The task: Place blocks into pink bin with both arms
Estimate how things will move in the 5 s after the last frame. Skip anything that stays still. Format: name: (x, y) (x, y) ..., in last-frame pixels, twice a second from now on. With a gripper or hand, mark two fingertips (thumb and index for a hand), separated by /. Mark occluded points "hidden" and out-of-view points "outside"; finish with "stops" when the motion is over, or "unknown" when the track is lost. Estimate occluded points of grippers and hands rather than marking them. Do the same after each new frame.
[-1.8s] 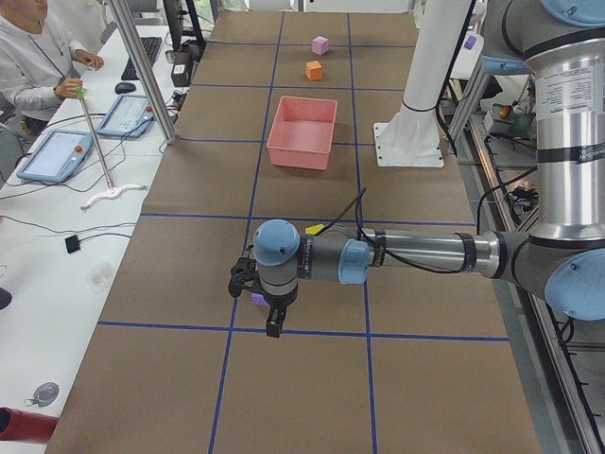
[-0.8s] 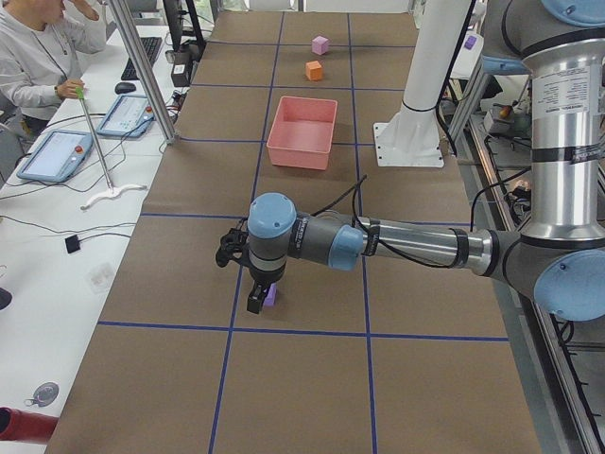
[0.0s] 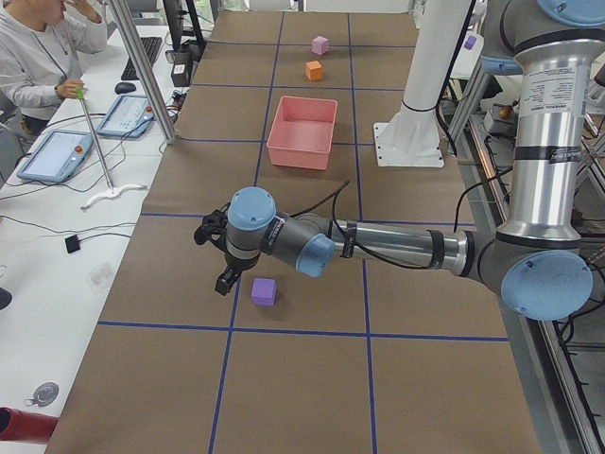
purple block: (264, 291) (264, 291) (264, 291) (264, 291) (264, 292) (266, 273) (273, 219) (280, 166) (292, 146) (306, 145) (320, 143)
human hand on the left: (80, 83)/(82, 89) (80, 83)/(83, 89) (80, 83)/(84, 88) (80, 83)/(84, 88) (79, 70)/(82, 76) (72, 56)/(74, 61) (58, 39)/(56, 43) (44, 23)/(37, 24) (42, 17)/(34, 18) (46, 16)/(38, 17) (50, 15)/(41, 16)
human hand on the right: (76, 7)/(66, 2) (77, 23)/(71, 22) (78, 39)/(76, 43) (79, 55)/(81, 63) (85, 61)/(88, 69) (86, 66)/(90, 73) (82, 67)/(85, 74) stops
robot's left gripper: (230, 286)/(251, 261) (247, 285)/(261, 258) (254, 292)/(263, 266) (256, 304)/(265, 278) (260, 303)/(268, 283) (261, 295)/(267, 279) (257, 245)/(262, 230) (272, 179)/(275, 166) (297, 133)/(298, 121) (314, 124)/(315, 111) (305, 141)/(311, 125)
robot's right gripper: (294, 4)/outside (292, 14)/(289, 6) (293, 16)/(290, 8) (293, 16)/(290, 8) (293, 16)/(290, 9) (294, 16)/(291, 9) (294, 17)/(291, 9) (294, 20)/(291, 13) (294, 32)/(291, 25) (296, 51)/(294, 43) (304, 63)/(300, 54)

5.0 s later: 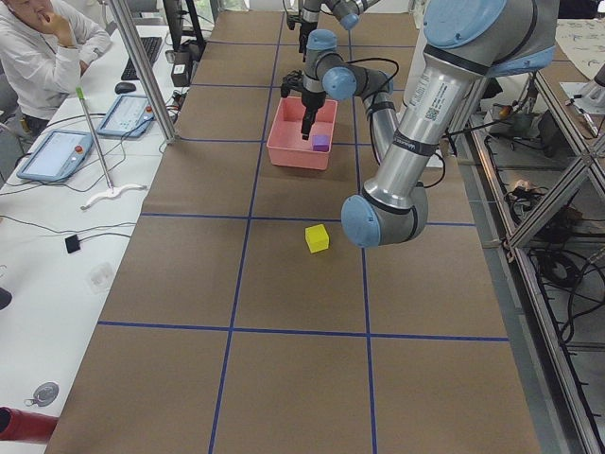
robot's left gripper: (304, 142)/(310, 126) (298, 150)/(305, 134) (297, 149)/(305, 134) (296, 150)/(304, 135) (290, 163)/(300, 148) (289, 202)/(302, 185) (292, 233)/(304, 214) (294, 238)/(301, 215) (298, 241)/(297, 217) (305, 241)/(300, 219) (313, 243)/(308, 222)
robot's right gripper: (304, 63)/(301, 55) (310, 69)/(305, 60) (313, 73)/(308, 64) (310, 77)/(308, 71) (297, 70)/(297, 65) (289, 65)/(290, 59) (297, 86)/(299, 79) (300, 92)/(304, 81) (290, 79)/(293, 69) (280, 60)/(281, 51) (279, 52)/(278, 42)

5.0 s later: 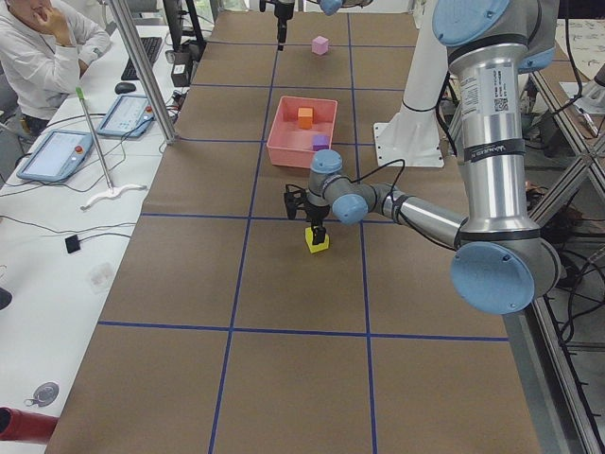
yellow block: (317, 237) (317, 239) (318, 239) (319, 224) (301, 156) (286, 123) (282, 121) (283, 128) (284, 134) stops
robot's left gripper: (314, 244)/(308, 223) (319, 250)/(314, 229) (320, 249)/(317, 233) (319, 224)/(317, 211) (304, 159)/(302, 148) (288, 127)/(287, 118) (280, 125)/(280, 110) (274, 138)/(279, 122) (258, 169)/(270, 153) (248, 186)/(265, 171) (245, 201)/(264, 185)
robot's right gripper: (279, 51)/(278, 41) (280, 51)/(279, 41) (281, 51)/(280, 41) (281, 49)/(280, 38) (285, 41)/(282, 31) (295, 30)/(291, 20) (306, 21)/(301, 12) (315, 21)/(310, 12) (319, 24)/(315, 15) (320, 27)/(312, 19) (324, 32)/(313, 25)

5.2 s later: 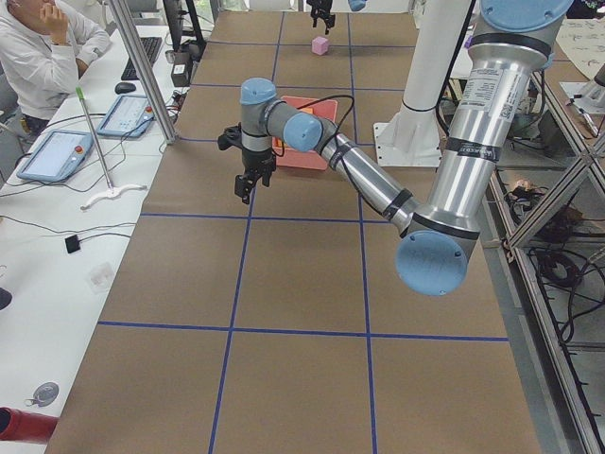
pink block: (320, 44) (320, 44) (320, 44) (319, 44) (317, 45) (307, 46) (296, 48) (283, 54) (284, 65) (296, 85) (310, 107)
human hand on the left: (52, 8)/(43, 8) (53, 9)/(44, 9) (54, 10)/(46, 9) (57, 11)/(55, 10) (59, 12)/(64, 10) (58, 11)/(63, 9) (57, 10)/(61, 8) (56, 9)/(60, 8) (56, 10)/(59, 8) (52, 10)/(49, 8) (47, 10)/(38, 7)
robot's left gripper: (246, 203)/(265, 187) (247, 205)/(266, 189) (247, 206)/(266, 189) (247, 205)/(266, 189) (248, 205)/(266, 189) (248, 205)/(266, 189) (248, 206)/(266, 190) (250, 208)/(266, 191) (245, 227)/(261, 208) (231, 255)/(250, 232) (232, 262)/(250, 239)
robot's right gripper: (326, 35)/(314, 28) (325, 40)/(314, 34) (324, 45)/(312, 39) (325, 46)/(314, 41) (325, 47)/(314, 41) (317, 49)/(310, 45) (298, 50)/(294, 46) (283, 56)/(282, 53) (281, 65)/(283, 60) (295, 90)/(298, 84) (304, 98)/(307, 88)

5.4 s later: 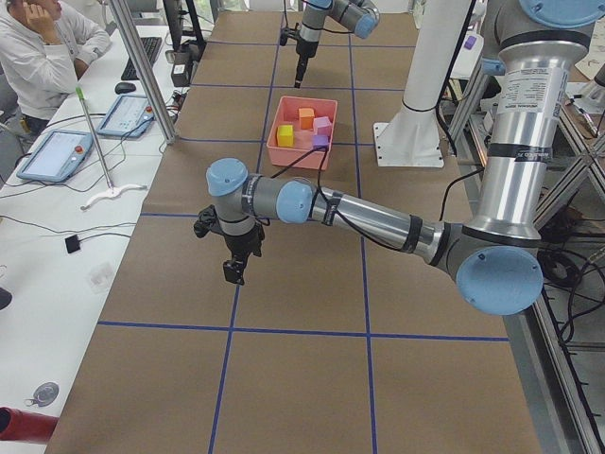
human hand on the left: (43, 10)/(28, 7) (45, 10)/(31, 6) (46, 10)/(34, 5) (46, 11)/(34, 10) (48, 11)/(36, 13) (50, 11)/(40, 12) (51, 11)/(44, 9) stops
robot's left gripper: (241, 284)/(257, 258) (250, 331)/(260, 297) (270, 342)/(276, 306) (265, 340)/(271, 304) (275, 345)/(280, 309) (273, 342)/(279, 306) (277, 344)/(282, 308) (289, 353)/(294, 319) (286, 348)/(292, 314) (275, 337)/(283, 304) (272, 335)/(281, 302)
robot's right gripper: (294, 87)/(297, 76) (278, 58)/(277, 47) (274, 36)/(270, 25) (285, 17)/(279, 7) (295, 8)/outside (300, 10)/(297, 1) (304, 11)/(301, 2) (310, 13)/(307, 4) (315, 14)/(313, 5) stops

